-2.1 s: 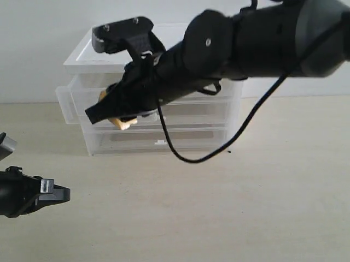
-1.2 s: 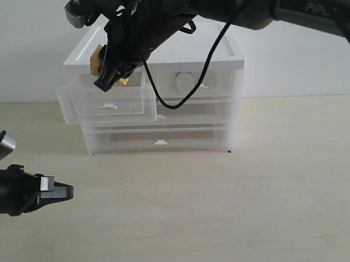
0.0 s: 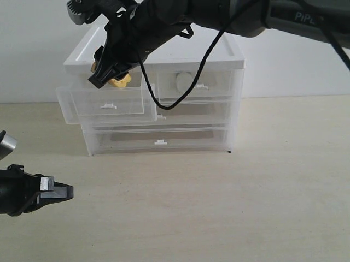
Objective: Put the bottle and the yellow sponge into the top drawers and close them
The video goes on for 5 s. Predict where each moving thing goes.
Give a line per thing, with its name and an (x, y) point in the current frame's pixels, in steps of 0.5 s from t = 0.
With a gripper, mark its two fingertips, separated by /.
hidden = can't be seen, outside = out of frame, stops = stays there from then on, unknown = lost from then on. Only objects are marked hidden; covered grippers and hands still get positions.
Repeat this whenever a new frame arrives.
yellow sponge: (112, 75) (115, 85) (119, 95) (121, 100) hidden hidden hidden hidden (126, 83) stops
small clear plastic drawer: (108, 99) (108, 100) (107, 101) (107, 102) (107, 102) (111, 94) (117, 86) stops
robot's right gripper: (100, 72)/(114, 56) (102, 78)/(116, 62) (101, 64)/(125, 58) (103, 90)/(128, 89) (120, 120)/(124, 119) (116, 94)/(120, 94) (127, 88)/(130, 88) (151, 74)/(155, 75) (233, 87)/(238, 88) (249, 122)/(254, 122) (249, 123)/(253, 123)

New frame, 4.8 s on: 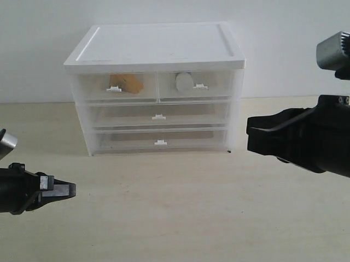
robot's left gripper: (73, 190)/(74, 190) (72, 191)/(73, 190) (42, 120)/(43, 120) outside outside outside outside outside outside stops

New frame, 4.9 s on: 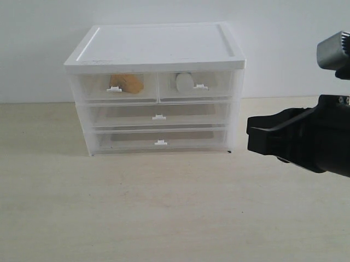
robot's right gripper: (249, 122)/(254, 122) (249, 122)/(254, 122) (249, 122)/(254, 122) (302, 118)/(307, 117) outside outside outside outside outside stops

